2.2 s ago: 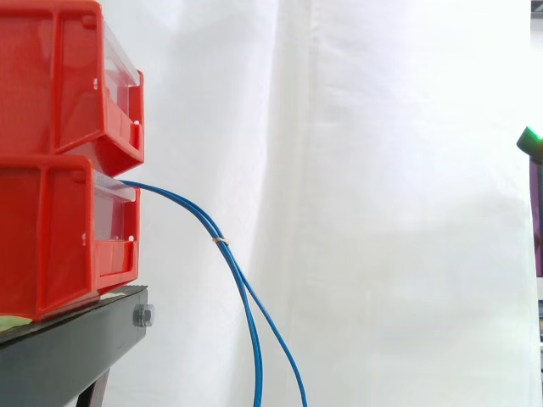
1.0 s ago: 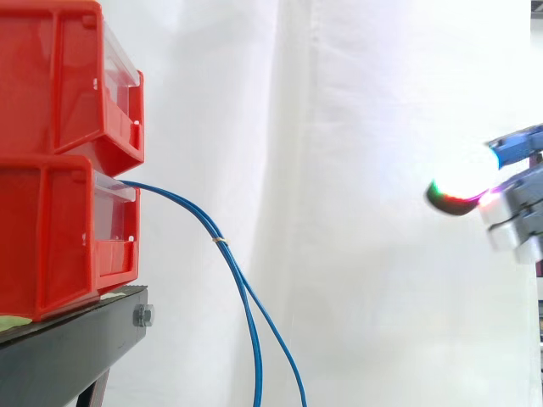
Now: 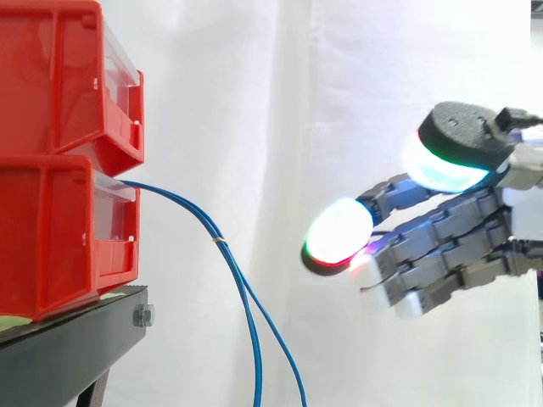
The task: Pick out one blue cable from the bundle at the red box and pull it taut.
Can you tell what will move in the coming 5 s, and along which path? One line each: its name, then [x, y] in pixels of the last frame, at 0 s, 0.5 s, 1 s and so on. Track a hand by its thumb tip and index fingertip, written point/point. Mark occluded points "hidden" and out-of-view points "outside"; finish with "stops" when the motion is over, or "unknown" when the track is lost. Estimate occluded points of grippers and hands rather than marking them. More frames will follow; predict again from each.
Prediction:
robot hand: [422, 166]/[325, 242] [395, 192]/[305, 265] [369, 218]/[285, 287] [321, 263]/[238, 332] [298, 275]/[211, 347] [286, 260]/[194, 332] [278, 228]/[180, 299] [272, 205]/[171, 277] [273, 223]/[175, 295] [270, 227]/[177, 297] [266, 223]/[178, 289]

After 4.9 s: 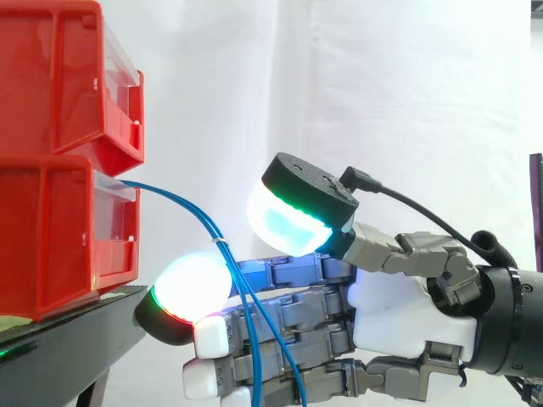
blue cable: [235, 265] [236, 265] [240, 263] [240, 263] [239, 263] [244, 262] [248, 259] [257, 255] [271, 247] [291, 232] [312, 214]
blue cable: [232, 266] [233, 266] [240, 265] [239, 266] [236, 266] [242, 265] [246, 261] [256, 257] [274, 247] [296, 232] [320, 213]
blue cable: [236, 265] [236, 265] [240, 264] [240, 264] [240, 263] [245, 261] [250, 257] [258, 254] [275, 247] [297, 232] [322, 212]
robot hand: [266, 223]/[177, 291] [264, 221]/[180, 282] [265, 218]/[186, 275] [267, 226]/[188, 281] [267, 233]/[191, 286] [268, 229]/[199, 280] [265, 232]/[205, 276] [265, 238]/[217, 270] [274, 233]/[235, 255] [293, 215]/[259, 239] [315, 193]/[284, 218]

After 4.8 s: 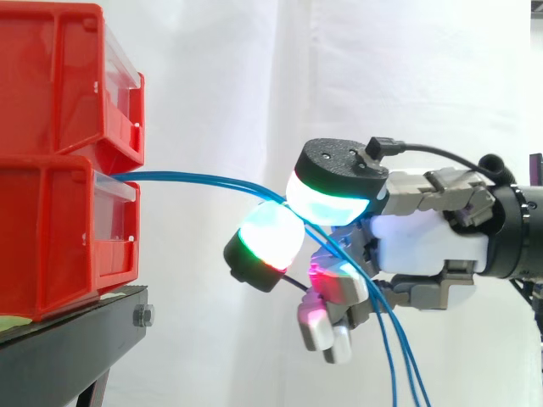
blue cable: [302, 223] [326, 200] [325, 196] [324, 192] [328, 188] [332, 189] [328, 191] [319, 193] [319, 197] [317, 203] [310, 209]
blue cable: [310, 223] [336, 198] [334, 188] [332, 179] [342, 177] [344, 179] [341, 183] [332, 186] [332, 188] [329, 196] [320, 204]
blue cable: [311, 223] [339, 195] [339, 188] [340, 181] [354, 176] [357, 173] [351, 179] [276, 226] [230, 252] stops
robot hand: [305, 204]/[273, 229] [331, 176]/[300, 202] [332, 169]/[302, 194] [333, 161]/[303, 186] [333, 155]/[303, 180] [332, 153]/[301, 180] [341, 166]/[301, 184] [353, 181]/[302, 191] [335, 158]/[298, 196] [321, 154]/[295, 205] [318, 174]/[293, 218]

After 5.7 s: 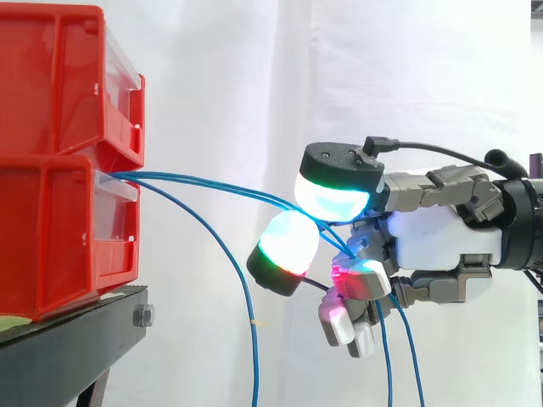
blue cable: [300, 218] [299, 223] [298, 223] [300, 219] [303, 216] [311, 211] [307, 212] [303, 208] [308, 209] [313, 214] [321, 206]
blue cable: [308, 216] [305, 223] [305, 227] [305, 223] [305, 223] [305, 229] [311, 208] [292, 218] [237, 255] stops
robot hand: [314, 201]/[291, 236] [322, 226]/[292, 245] [324, 224]/[294, 250] [317, 213]/[294, 244] [317, 211]/[294, 236] [334, 217]/[299, 225] [319, 172]/[300, 225] [322, 205]/[293, 223] [340, 227]/[295, 223] [330, 187]/[298, 228] [344, 186]/[309, 235]

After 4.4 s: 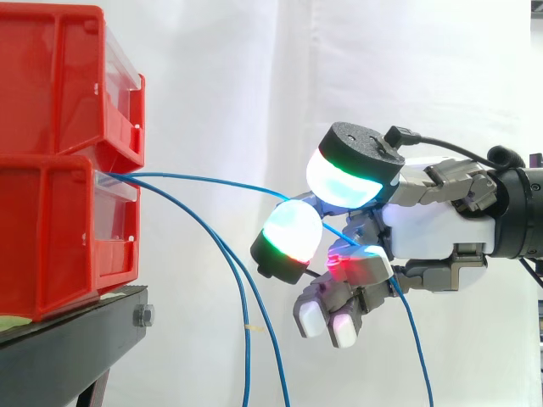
blue cable: [311, 215] [319, 209] [328, 196] [338, 183] [346, 184] [339, 187] [339, 178] [339, 178] [341, 166] [342, 161] [342, 158]
robot hand: [327, 187]/[295, 225] [345, 191]/[309, 239] [337, 168]/[308, 220] [328, 144]/[307, 200] [325, 140]/[308, 198] [325, 158]/[307, 209] [320, 165]/[302, 202] [320, 145]/[299, 196] [316, 146]/[294, 181] [316, 133]/[294, 174] [316, 125]/[296, 170]

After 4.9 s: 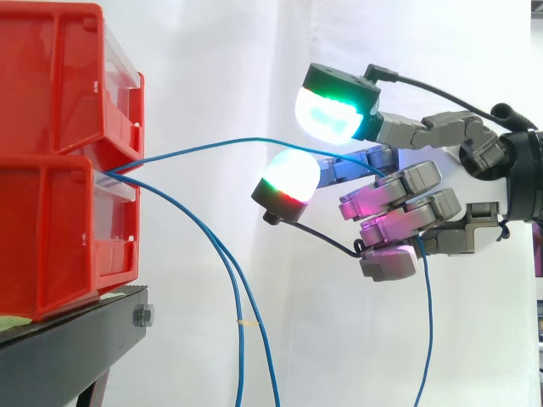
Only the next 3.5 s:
blue cable: [343, 158] [341, 161] [357, 173] [374, 185] [390, 197] [403, 192] stops
blue cable: [232, 259] [232, 259] [235, 252] [238, 245] [240, 238] [259, 219] stops
blue cable: [222, 255] [222, 255] [223, 253] [225, 250] [226, 248] [240, 237] stops
robot hand: [316, 122]/[295, 170] [313, 139]/[297, 170] [342, 154]/[328, 185] [370, 169]/[360, 201] [399, 184]/[391, 217] [453, 187]/[441, 220] stops

